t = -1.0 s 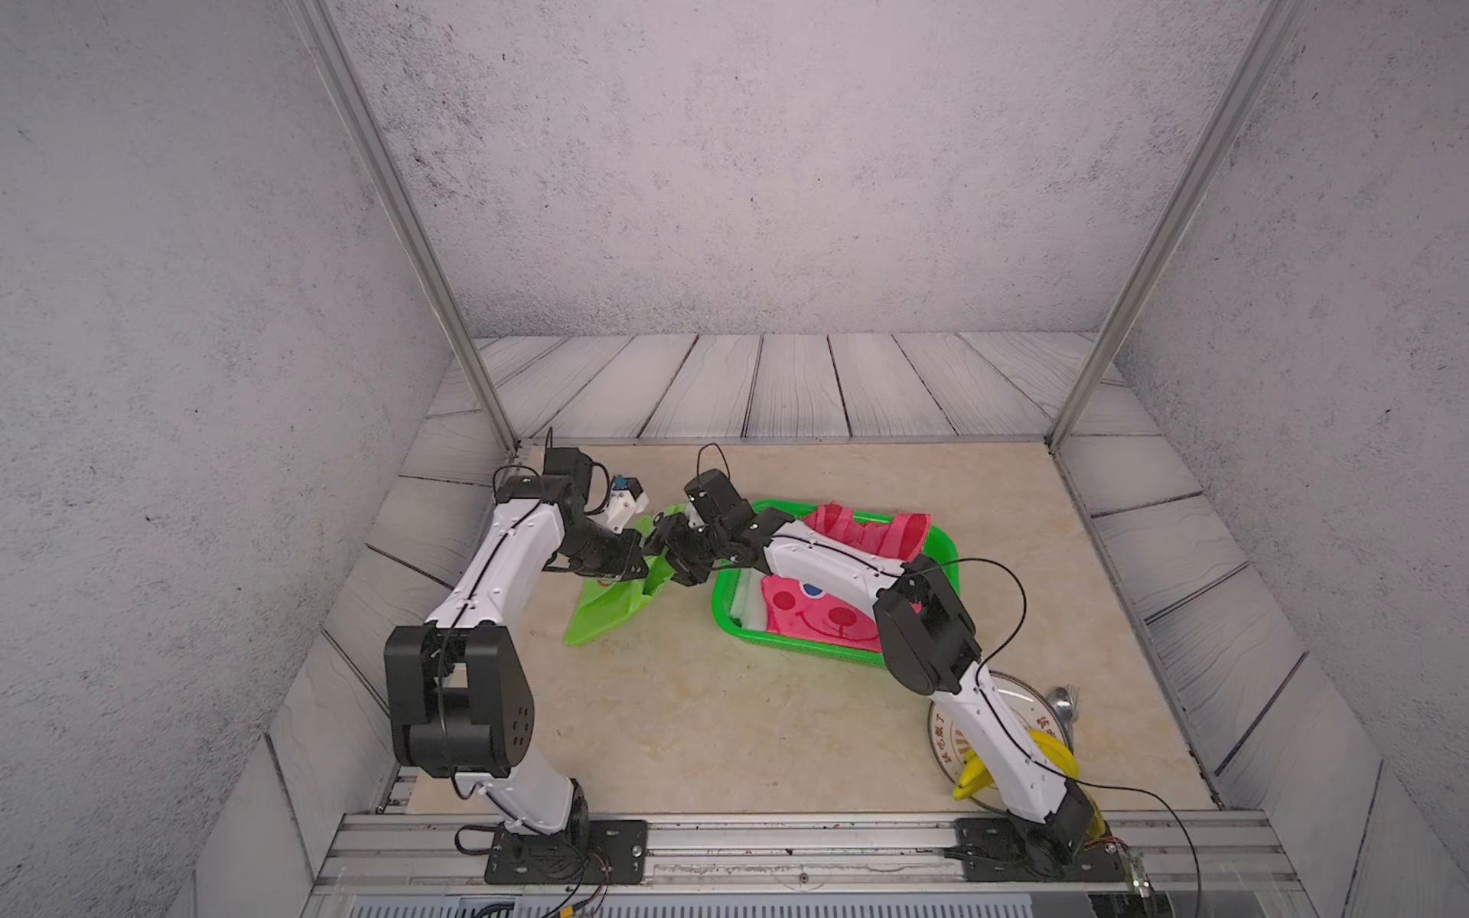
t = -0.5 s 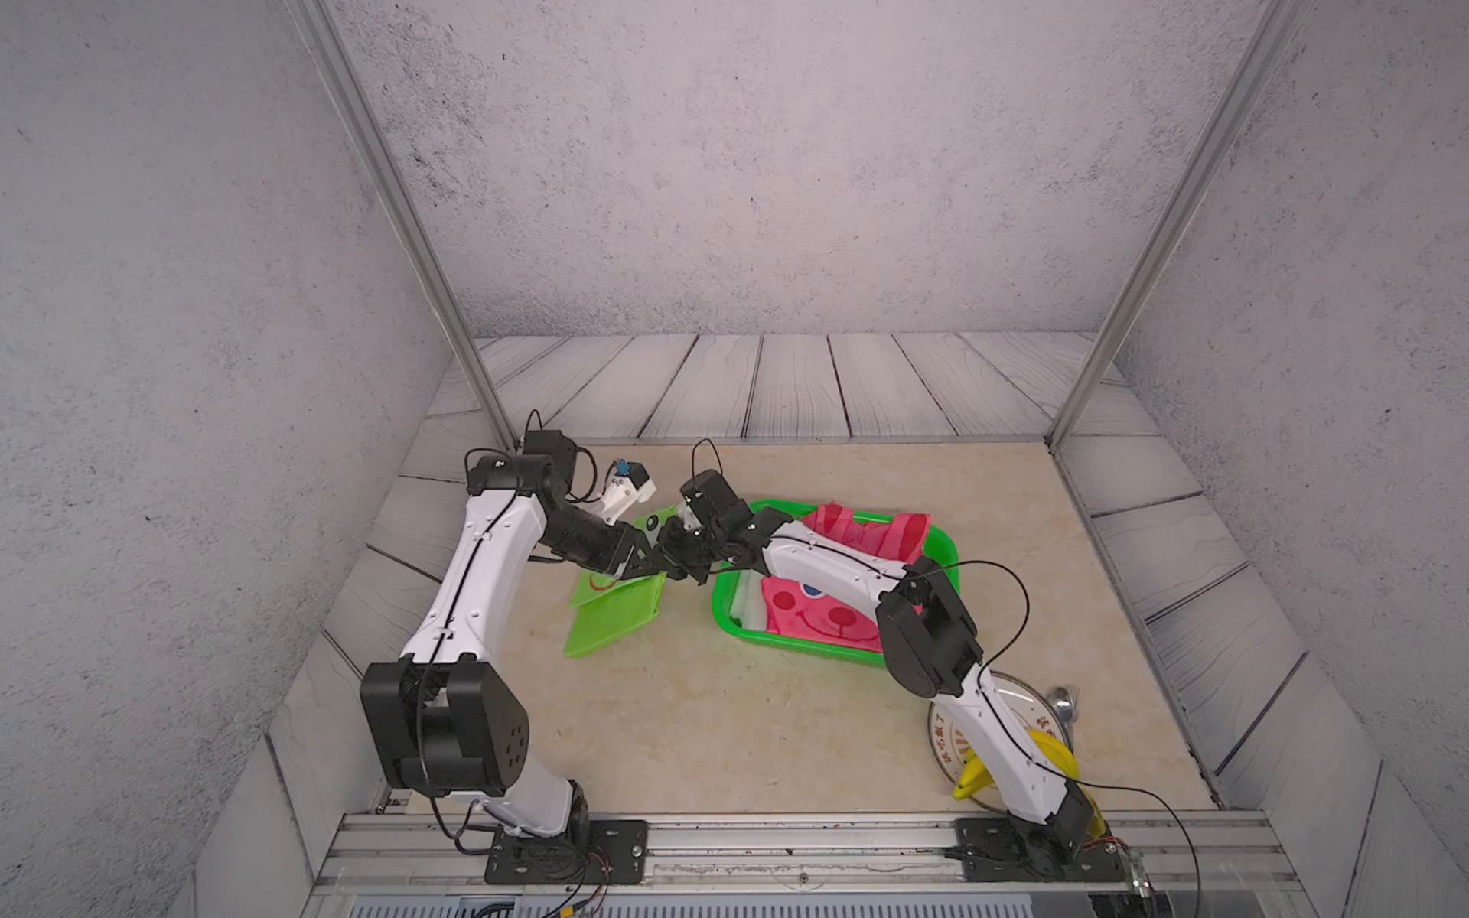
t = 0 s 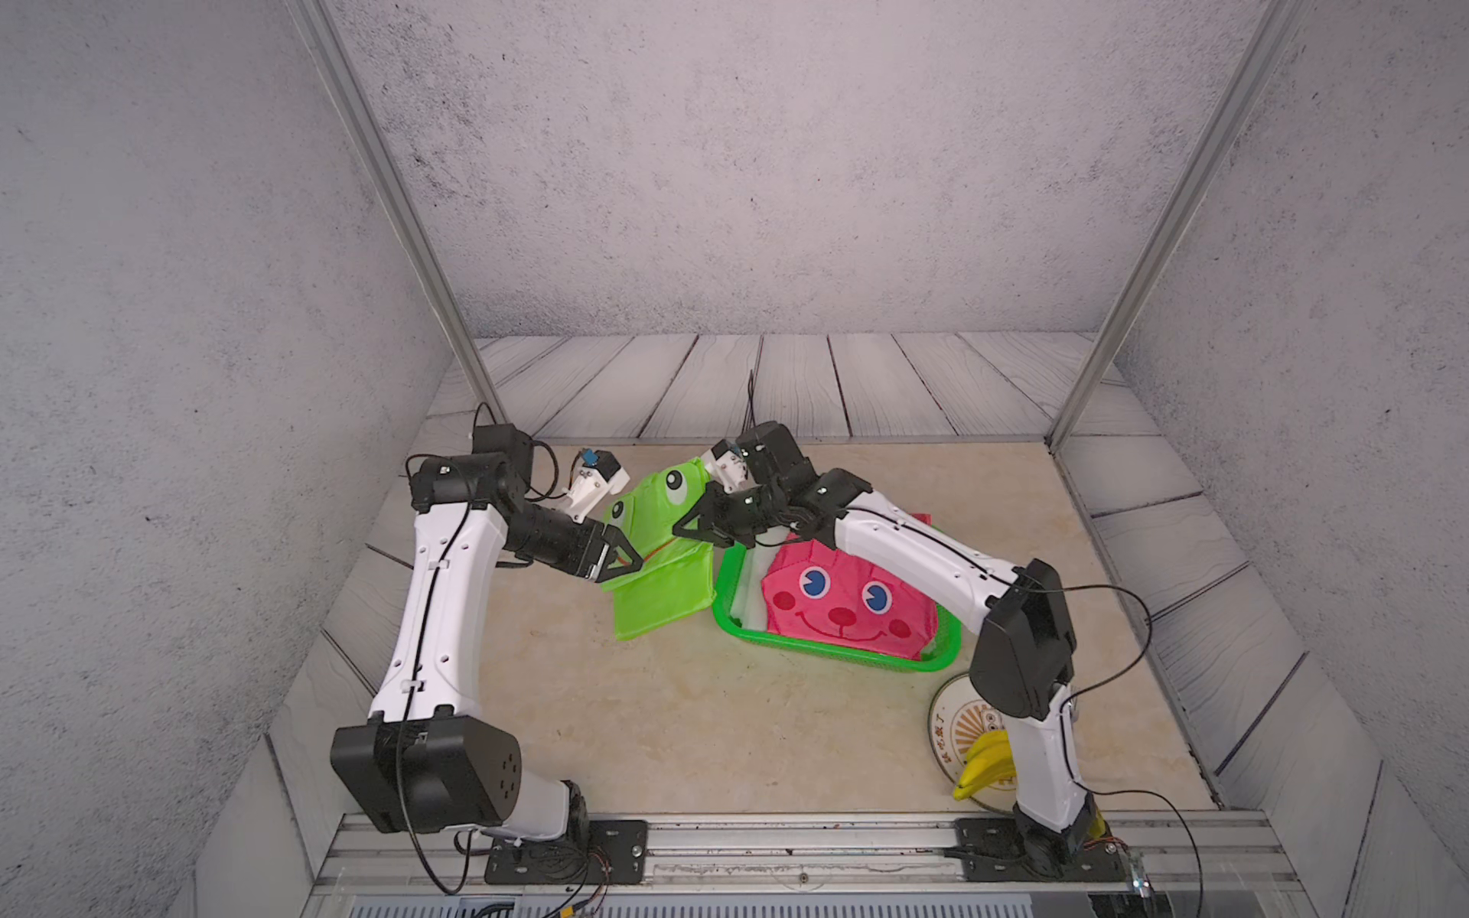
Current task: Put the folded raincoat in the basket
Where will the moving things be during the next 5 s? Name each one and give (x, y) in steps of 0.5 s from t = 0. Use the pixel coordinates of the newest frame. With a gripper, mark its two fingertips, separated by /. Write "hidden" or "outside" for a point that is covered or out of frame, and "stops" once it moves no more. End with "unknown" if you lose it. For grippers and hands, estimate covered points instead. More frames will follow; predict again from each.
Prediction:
green frog folded raincoat: (661, 546) (748, 567) (817, 588) (820, 567) (822, 572) (822, 573) (821, 575) (817, 580) (806, 590) stops
robot's left gripper: (614, 557)/(640, 565) (611, 541)/(655, 557) (603, 548)/(650, 560) (602, 577)/(652, 584) (606, 573)/(655, 580) (590, 578)/(643, 580) (570, 553)/(626, 554) (569, 562)/(624, 562) stops
robot's right gripper: (674, 531)/(676, 532) (827, 571)/(829, 572) (851, 581)/(852, 582) (851, 561)/(855, 563) (878, 571)/(905, 581) (972, 560)/(1037, 574) (943, 564)/(979, 571) (926, 572)/(934, 573) (904, 560)/(941, 560) (964, 577)/(1025, 577) (956, 571)/(1013, 572)

